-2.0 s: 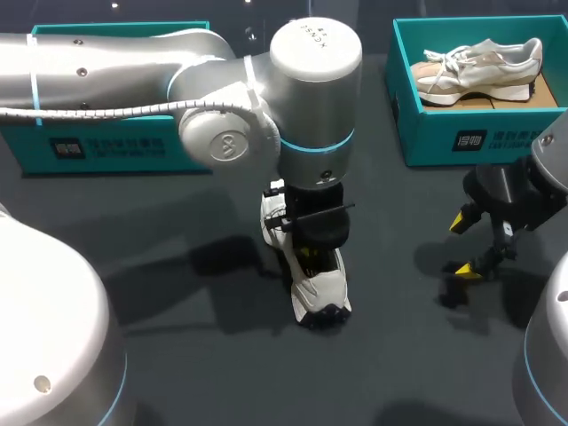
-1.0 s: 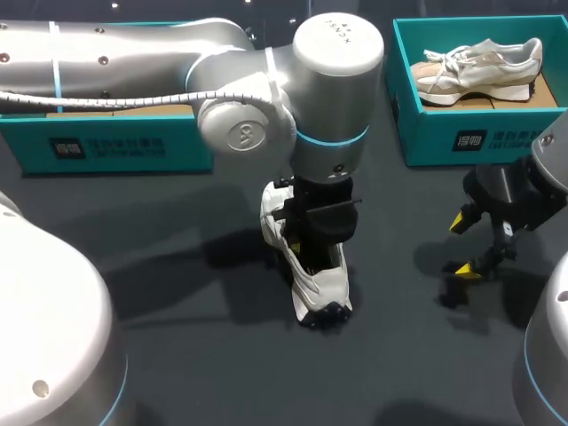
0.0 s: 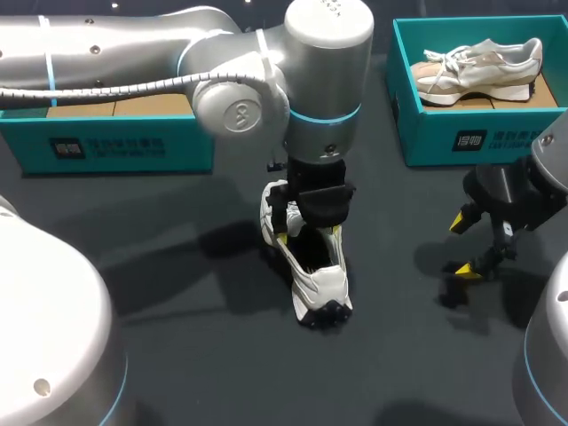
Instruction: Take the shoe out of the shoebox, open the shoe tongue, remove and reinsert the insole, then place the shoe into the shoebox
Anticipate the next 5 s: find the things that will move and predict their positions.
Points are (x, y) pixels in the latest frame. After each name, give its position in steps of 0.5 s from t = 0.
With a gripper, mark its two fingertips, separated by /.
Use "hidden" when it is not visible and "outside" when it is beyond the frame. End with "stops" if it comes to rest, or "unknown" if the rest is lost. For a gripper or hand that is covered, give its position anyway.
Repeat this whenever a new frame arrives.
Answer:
robot's left gripper: (328, 230)/(286, 240) (318, 210)/(279, 219) (304, 186)/(282, 192) (313, 211)/(294, 216) (323, 243)/(308, 247) (318, 249)/(305, 254) (327, 247)/(306, 256) (330, 228)/(284, 253) (335, 231)/(303, 267) (324, 242)/(318, 288) (322, 262)/(329, 310)

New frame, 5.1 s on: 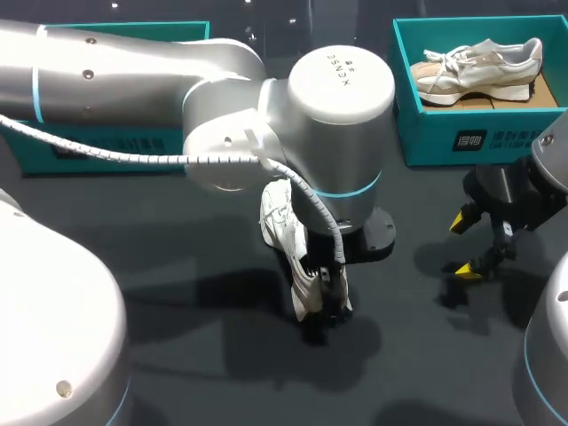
white sneaker with black logo: (304, 253) (304, 253) (304, 253) (304, 253) (305, 246) (307, 228) (300, 203) (261, 154) (222, 106) (167, 57) (121, 41)
robot's left gripper: (323, 266)/(331, 313) (329, 276)/(341, 322) (324, 281)/(337, 327) (325, 287)/(335, 328) (329, 303)/(333, 320) (330, 309)/(331, 318) (309, 265)/(310, 273) (279, 211)/(279, 219) (260, 176)/(259, 183) (162, 89)/(161, 95) (101, 65)/(100, 70)

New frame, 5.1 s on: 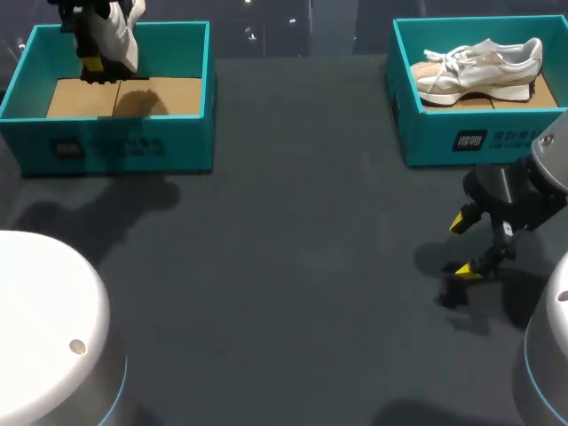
white sneaker with black logo: (112, 37) (61, 26) (49, 16) (59, 18) (68, 20) (78, 22) (81, 31) (89, 45) (97, 62) (107, 83) (115, 99)
robot's left gripper: (100, 65)/(98, 70) (44, 51)/(42, 56) (24, 40)/(20, 44) (15, 44)/(9, 48) (2, 41)/outside outside outside (10, 54)/(1, 53) (17, 62)/(8, 60) (33, 84)/(25, 83) (41, 101)/(33, 99)

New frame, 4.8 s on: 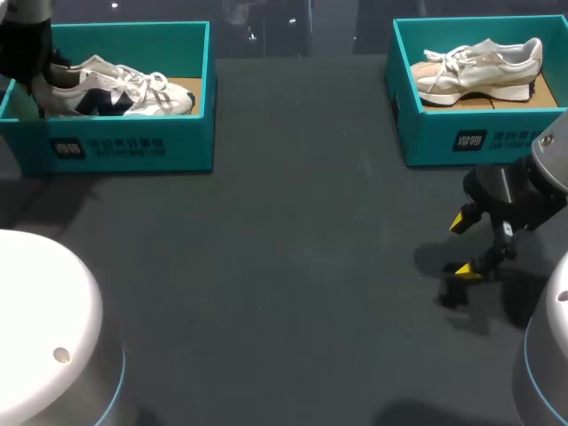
white sneaker with black logo: (114, 95) (118, 106) (122, 114) stops
robot's left gripper: (39, 95)/(31, 93) (44, 109)/(36, 107) (50, 119)/(42, 117) (53, 125)/(45, 123) (56, 127)/(45, 125) (66, 121)/(40, 117) (70, 96)/(26, 93) (43, 61)/outside (32, 53)/outside stops
robot's right gripper: (460, 275)/(454, 236) (460, 275)/(454, 236) (460, 275)/(454, 236) (460, 275)/(454, 236) (460, 275)/(454, 236) (460, 275)/(454, 236) (460, 275)/(454, 236) (460, 275)/(454, 236) (460, 275)/(454, 236) (455, 238)/(463, 203) (469, 169)/(495, 145)

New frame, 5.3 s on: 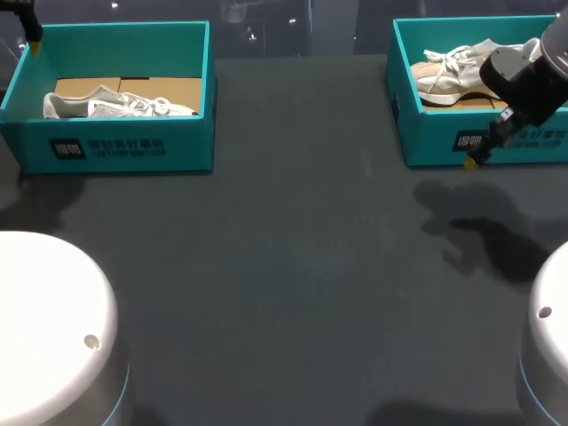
robot's right gripper: (466, 167)/(491, 143) (494, 98)/(533, 87) (494, 72)/(536, 68) (503, 40)/(550, 34) (511, 29)/(554, 25) (514, 26)/(558, 21) (519, 26)/(563, 20) (520, 41)/(563, 37) (522, 51)/(553, 48) (522, 61)/(551, 59) (520, 69)/(547, 68)

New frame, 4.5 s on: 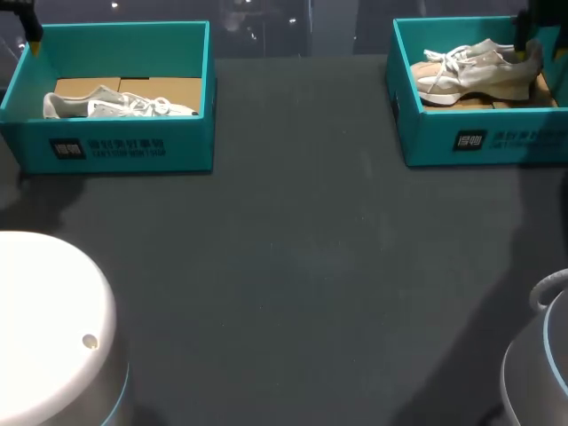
white sneaker with beige toe: (478, 75) (478, 75) (478, 75) (476, 74) (478, 66) (484, 50) (490, 32) (495, 12) (493, 2) (458, 3) (424, 4)
robot's right gripper: (522, 61)/(551, 59) (520, 69)/(547, 68) (518, 76)/(544, 75) (528, 76)/(536, 76) (532, 70)/(540, 70) (544, 53)/(551, 53) (553, 32)/(561, 31) (561, 7)/outside outside outside outside

